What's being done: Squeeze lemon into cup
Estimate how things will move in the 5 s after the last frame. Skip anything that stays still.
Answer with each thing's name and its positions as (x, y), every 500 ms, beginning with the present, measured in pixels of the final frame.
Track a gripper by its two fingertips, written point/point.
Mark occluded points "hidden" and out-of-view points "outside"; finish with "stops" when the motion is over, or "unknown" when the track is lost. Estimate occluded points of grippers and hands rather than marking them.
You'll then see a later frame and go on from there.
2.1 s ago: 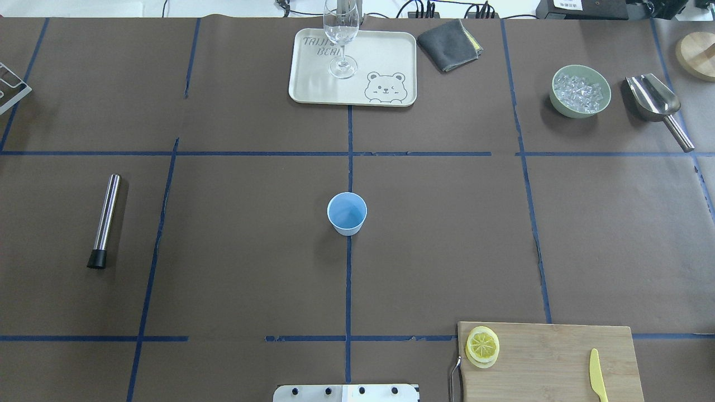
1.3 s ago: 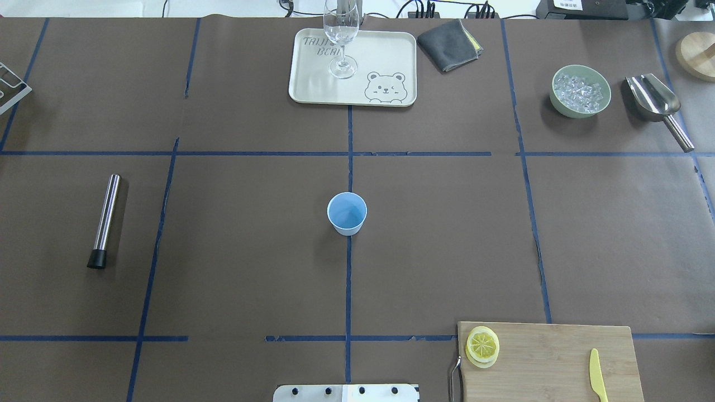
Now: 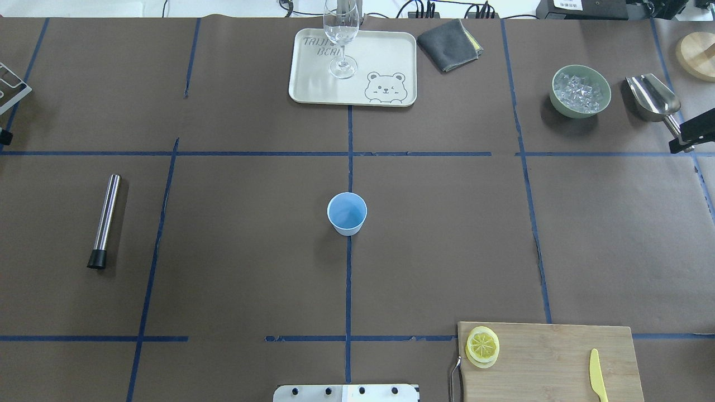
robot's left gripper: outside/(8, 141) outside/(38, 147) (32, 149)/(73, 152) (50, 150)/(90, 152) (56, 146)/(96, 149) stops
robot's right gripper: (668, 150)/(714, 154) (587, 183)/(633, 190) (526, 227)/(572, 234) (479, 290)/(525, 297) (465, 327)/(511, 331) (463, 344)/(509, 346) (463, 352)/(509, 353) (461, 351)/(506, 352) (462, 344)/(507, 346) (460, 345)/(505, 347) (458, 345)/(499, 347)

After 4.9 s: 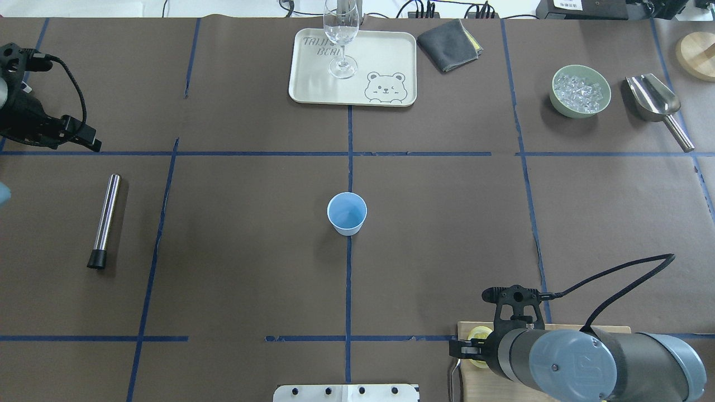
lemon slice: (483, 343) (479, 339) (479, 335) (480, 329) (477, 315) (445, 285) (417, 254) (394, 222) (370, 199) (353, 197) (349, 205)
lemon slice: (483, 347) (479, 343) (478, 341) (478, 336) (475, 324) (448, 318) (436, 316) (436, 316) (436, 316) hidden hidden
robot's right gripper: (458, 346)/(500, 347) (463, 342)/(493, 343) (465, 336)/(495, 338) (465, 333)/(495, 335) (463, 319)/(494, 322) (434, 288)/(455, 291) (402, 258)/(423, 262) (379, 217)/(400, 223) (355, 193)/(376, 199) (341, 196)/(364, 202) (337, 205)/(361, 211)

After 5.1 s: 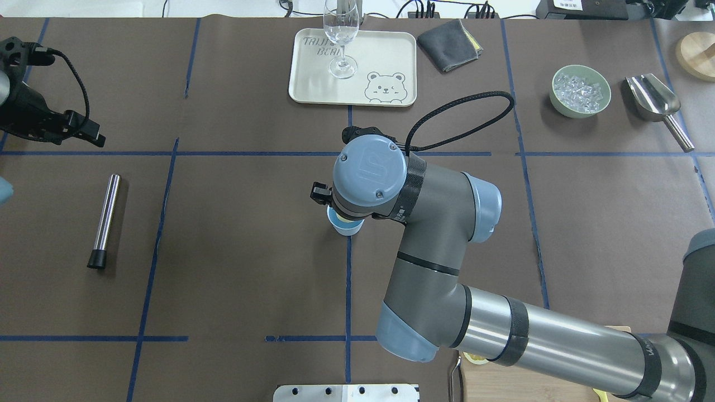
steel muddler with black tip: (105, 221) (105, 221) (105, 221) (105, 221) (105, 221) (105, 221) (105, 221) (105, 221) (103, 222) (112, 181) (123, 132)
robot's left gripper: (62, 140)/(102, 143) (62, 140)/(102, 143) (62, 141)/(102, 144) (66, 153)/(106, 152) (81, 182)/(121, 181) (83, 195)/(124, 196) (82, 199)/(122, 200) (85, 200)/(125, 201) (100, 203)/(117, 203) (101, 199)/(113, 199) (89, 144)/(103, 146)
robot's right gripper: (337, 206)/(360, 212) (334, 207)/(362, 214) (327, 204)/(368, 215) (359, 184)/(403, 195) (433, 137)/(479, 144) (499, 105)/(546, 106) (530, 94)/(576, 95) (534, 93)/(581, 94) (536, 92)/(583, 94) (543, 89)/(590, 91) (574, 102)/(621, 101)

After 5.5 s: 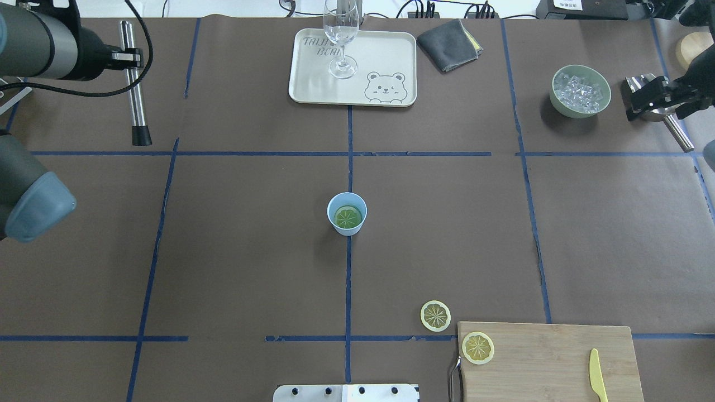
steel muddler with black tip: (134, 84) (194, 68) (241, 62) (268, 50) (284, 69) (297, 95) (306, 138) (317, 171) (334, 178) (343, 181) (347, 184)
robot's left gripper: (125, 62)/(140, 63) (183, 46)/(199, 46) (228, 33)/(244, 33) (249, 15)/(265, 15) (277, 35)/(292, 36) (281, 74)/(298, 78) (292, 130)/(309, 134) (310, 147)/(326, 152) (326, 154)/(342, 160) (334, 159)/(349, 164) (337, 161)/(352, 166)
robot's right gripper: (633, 117)/(679, 115) (680, 124)/outside outside outside outside outside stops

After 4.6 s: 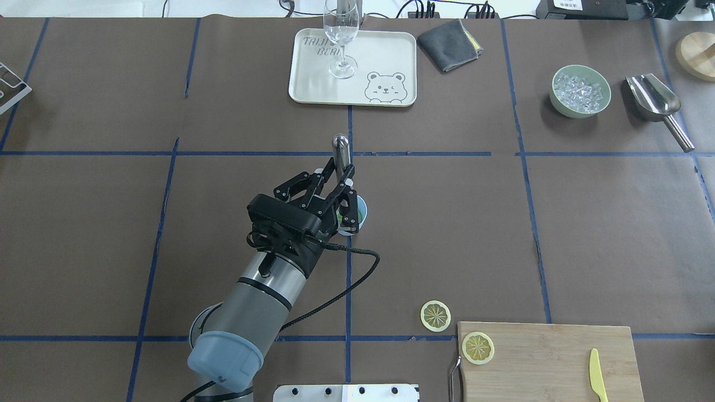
steel muddler with black tip: (345, 182) (347, 184) (347, 187) (348, 189) (348, 192) (347, 194) (350, 193) (352, 183) (344, 153) (336, 123) (289, 110)
robot's left gripper: (336, 159)/(351, 165) (337, 161)/(352, 167) (339, 165)/(354, 170) (341, 168)/(354, 173) (340, 171)/(354, 176) (339, 174)/(353, 179) (341, 173)/(354, 178) (348, 164)/(363, 170) (350, 139)/(367, 147) (328, 99)/(344, 109) (284, 86)/(298, 97)

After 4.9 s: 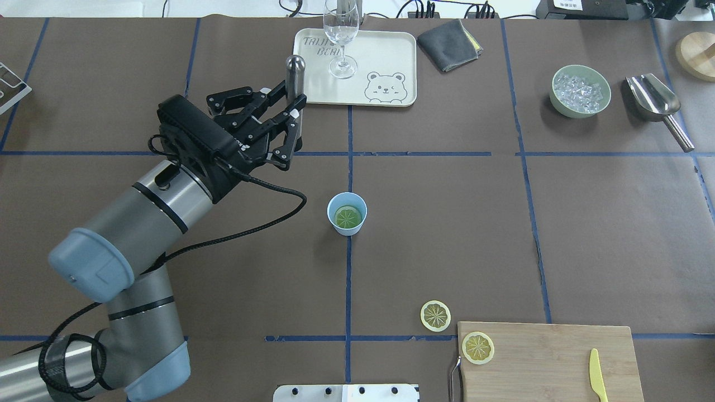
steel muddler with black tip: (294, 106) (261, 130) (203, 150) (158, 166) (119, 180) (93, 194) (72, 208) (78, 209) (82, 211) (94, 221) (99, 228)
robot's left gripper: (290, 85)/(304, 96) (247, 117)/(259, 129) (195, 135)/(206, 147) (163, 138)/(175, 148) (123, 155)/(135, 162) (93, 174)/(106, 178) (72, 187)/(85, 189) (77, 189)/(90, 190) (83, 191)/(96, 191) (97, 204)/(110, 204) (99, 209)/(111, 210)

